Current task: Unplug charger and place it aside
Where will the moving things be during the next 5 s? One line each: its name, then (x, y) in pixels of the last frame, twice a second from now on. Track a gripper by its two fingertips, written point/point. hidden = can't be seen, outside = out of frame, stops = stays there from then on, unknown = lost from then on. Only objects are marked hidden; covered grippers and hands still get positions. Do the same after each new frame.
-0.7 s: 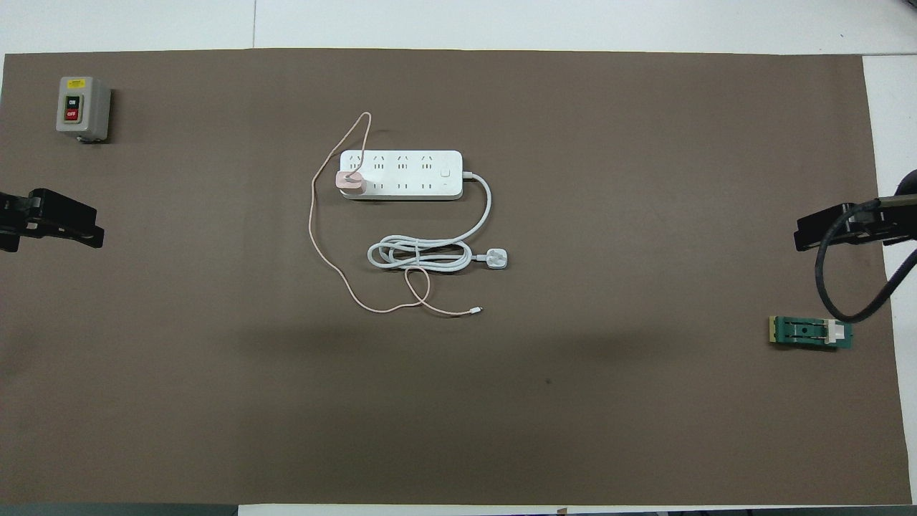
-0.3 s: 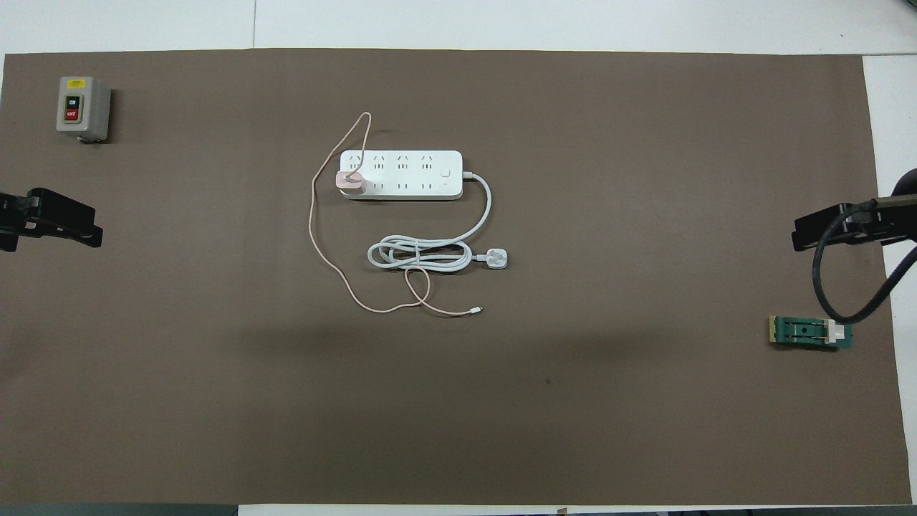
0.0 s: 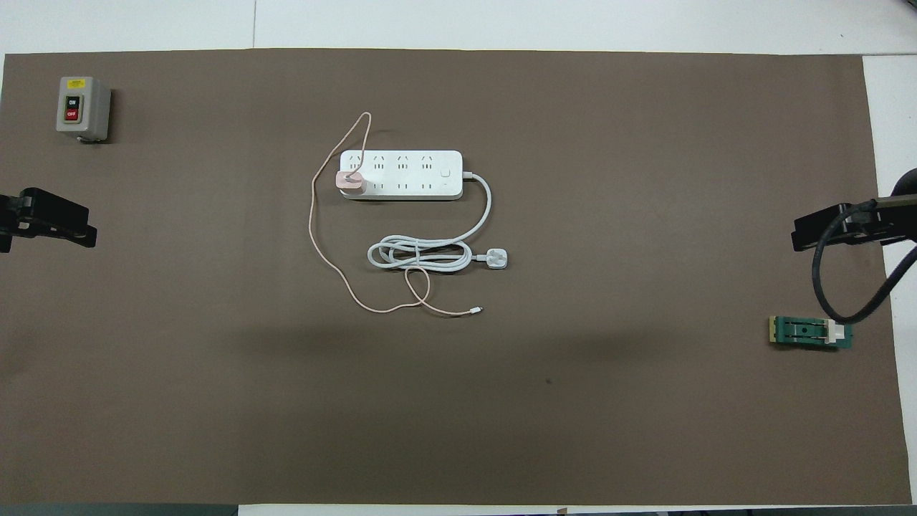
robot's left gripper: (85, 237)/(5, 243) (66, 237)/outside (80, 231)/outside (213, 166)/(169, 215) (272, 136)/(257, 191) (323, 147)/(315, 199) (342, 156)/(334, 205) (345, 159)/(338, 201) (347, 166)/(342, 193) stops
robot's right gripper: (881, 235)/(800, 240) (876, 235)/(795, 241) (767, 249)/(693, 236) (623, 252)/(572, 213) (514, 237)/(488, 188) (457, 221)/(446, 172) (440, 211)/(432, 164) (441, 199)/(433, 151) stops

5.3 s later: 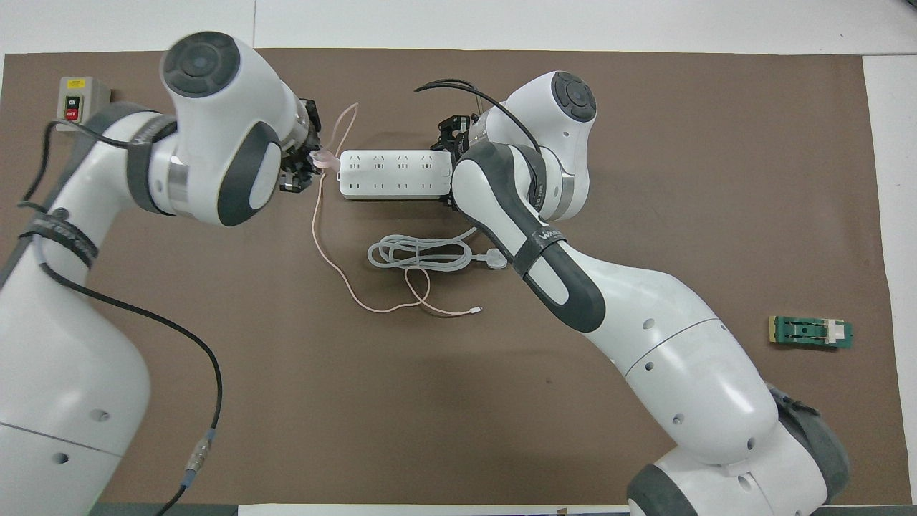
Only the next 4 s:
pink charger with cable: (324, 159) (150, 157) (87, 195) (109, 209) (87, 209) stops
robot's left gripper: (314, 149)/(311, 168) (153, 129)/(149, 152) (57, 187)/(43, 205) (92, 191)/(50, 233) (61, 206)/outside (65, 247)/outside (72, 250)/outside (73, 249)/outside (72, 243)/outside
robot's right gripper: (443, 196)/(436, 151) (444, 197)/(436, 151) (466, 166)/(454, 114) (582, 150)/(541, 101) (721, 135)/(653, 122) (808, 146)/(731, 155) (884, 201)/(801, 214) (883, 223)/(802, 235) (875, 220)/(795, 229)

